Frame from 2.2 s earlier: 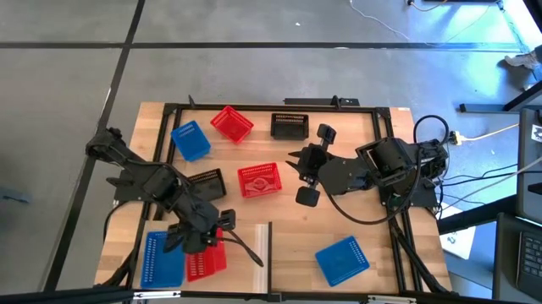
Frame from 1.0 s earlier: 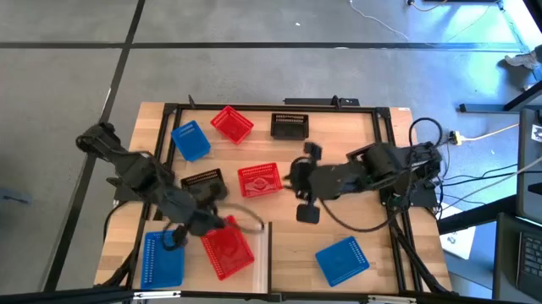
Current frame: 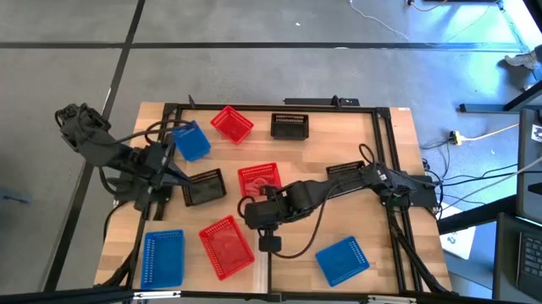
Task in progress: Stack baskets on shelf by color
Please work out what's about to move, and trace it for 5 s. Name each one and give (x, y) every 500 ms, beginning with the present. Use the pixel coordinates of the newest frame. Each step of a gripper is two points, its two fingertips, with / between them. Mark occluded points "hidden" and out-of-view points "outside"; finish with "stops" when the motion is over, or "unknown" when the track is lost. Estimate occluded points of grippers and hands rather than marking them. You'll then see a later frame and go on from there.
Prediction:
red plastic basket: (227, 247) (227, 247) (222, 251) (219, 252) (216, 254) (212, 256) (208, 258) stops
robot's left gripper: (193, 183)/(193, 184) (193, 183)/(193, 184) (193, 183)/(193, 184) (192, 185)/(192, 186) (192, 185)/(192, 186) (192, 185)/(192, 186) (191, 184)/(191, 185) (191, 184)/(191, 185) (193, 183)/(192, 184) (205, 158)/(205, 159) (207, 146)/(207, 147)
robot's right gripper: (256, 224)/(256, 224) (248, 231)/(248, 231) (238, 239)/(238, 239) (235, 236)/(235, 236) (248, 252)/(248, 252) (242, 257)/(242, 257) (232, 263)/(232, 263) (241, 245)/(241, 245) (278, 195)/(278, 195) (286, 153)/(287, 151) (296, 143)/(298, 139)

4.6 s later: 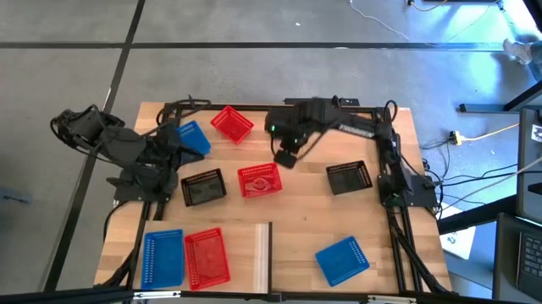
black plastic basket: (290, 127) (290, 127) (290, 127) (290, 127) (290, 127) (290, 127) (291, 125) (295, 126) (294, 137) (291, 151) (292, 143)
robot's left gripper: (205, 156)/(205, 157) (207, 145)/(208, 146) (208, 137)/(208, 138) (208, 134)/(208, 135) (208, 134)/(208, 135) (208, 134)/(208, 135) (208, 134)/(208, 135) (208, 135)/(208, 135) (208, 135)/(208, 136) (217, 137)/(219, 143) (260, 127)/(263, 133)
robot's right gripper: (287, 146)/(289, 143) (300, 143)/(302, 138) (302, 142)/(303, 138) (297, 141)/(298, 137) (297, 140)/(298, 136) (295, 141)/(296, 137) (296, 140)/(296, 139) (304, 136)/(304, 136) (307, 155)/(307, 155) (304, 164)/(304, 164) (304, 154)/(304, 154)

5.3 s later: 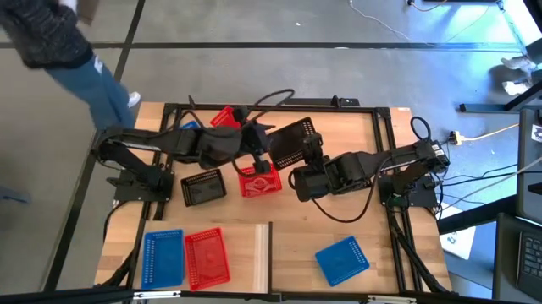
black plastic basket: (292, 143) (293, 142) (294, 142) (294, 142) (293, 142) (292, 142) (287, 143) (280, 144) (262, 167) (256, 194) (260, 212)
robot's left gripper: (276, 126)/(278, 131) (277, 125)/(280, 130) (277, 127)/(279, 132) (277, 126)/(279, 131) (278, 125)/(280, 130) (279, 128)/(279, 128) (276, 131)/(276, 131) (266, 133)/(266, 134) (245, 159)/(245, 159) (237, 191)/(237, 191) (243, 215)/(243, 215)
robot's right gripper: (304, 153)/(304, 153) (306, 151)/(306, 151) (306, 151)/(306, 151) (306, 151)/(306, 151) (305, 151)/(305, 151) (305, 154)/(305, 152) (306, 158)/(304, 153) (306, 172)/(304, 167) (306, 178)/(306, 171) stops

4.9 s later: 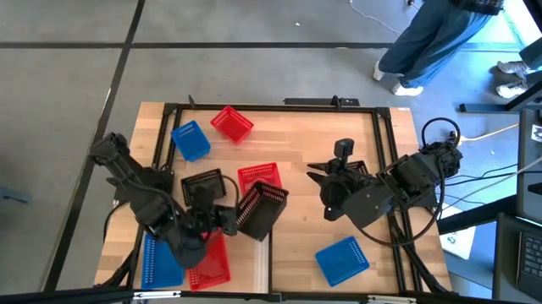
robot's left gripper: (242, 211)/(242, 211) (243, 215)/(243, 215) (246, 213)/(246, 213) (247, 214)/(247, 214) (247, 214)/(247, 214) (247, 215)/(248, 216) (249, 212)/(252, 214) (250, 219)/(252, 221) (252, 218)/(254, 219) (252, 215)/(255, 218) (254, 208)/(256, 211)
robot's right gripper: (307, 173)/(308, 166) (307, 213)/(304, 207) (289, 221)/(284, 215) (286, 219)/(281, 214) (281, 218)/(280, 217) (280, 218)/(280, 218) (282, 217)/(281, 216) stops

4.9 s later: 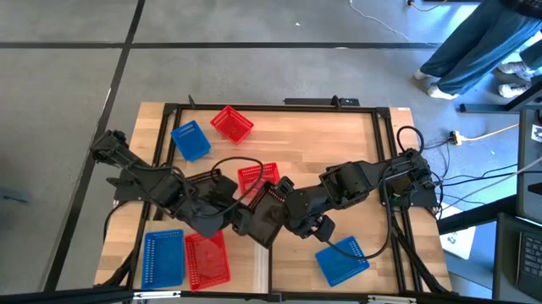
black plastic basket: (266, 215) (265, 210) (262, 209) (259, 216) (254, 240) (254, 256) (250, 254) (245, 249) stops
robot's left gripper: (253, 209)/(256, 211) (254, 200)/(257, 203) (253, 188)/(256, 192) (233, 163)/(235, 167) (223, 162)/(225, 165) (222, 161)/(225, 165) (222, 162)/(225, 165) (222, 164)/(224, 167) (220, 169)/(222, 173) (210, 169)/(211, 173) (195, 154)/(197, 157)
robot's right gripper: (284, 215)/(284, 215) (285, 215)/(285, 215) (285, 215)/(285, 215) (283, 218)/(283, 218) (276, 236)/(276, 236) (271, 247)/(270, 247) (265, 243)/(264, 243) (265, 242)/(261, 241) (265, 242)/(261, 240) (269, 213)/(266, 208) (285, 147)/(285, 141)

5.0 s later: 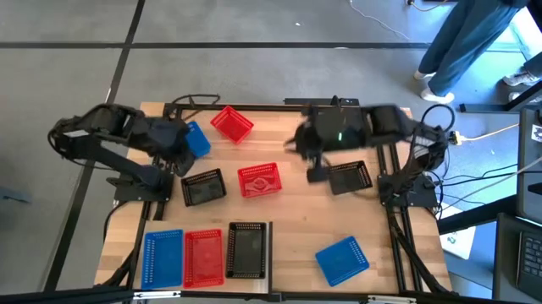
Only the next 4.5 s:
blue plastic basket: (191, 141) (191, 141) (191, 141) (191, 141) (191, 141) (191, 141) (189, 141) (184, 139) (188, 153) (192, 168)
robot's left gripper: (195, 154)/(197, 157) (194, 154)/(197, 155) (196, 153)/(199, 155) (199, 150)/(202, 152) (198, 152)/(201, 154) (198, 152)/(201, 154) (197, 155)/(200, 158) (194, 153)/(194, 153) (194, 157)/(194, 157) (185, 189)/(185, 189)
robot's right gripper: (285, 147)/(285, 141) (293, 106)/(293, 101) (295, 110)/(294, 106) (293, 109)/(293, 104) (293, 109)/(293, 104) (293, 109)/(293, 104) (293, 109)/(293, 104) (294, 109)/(293, 104) (295, 121)/(293, 117) (293, 133)/(291, 129)

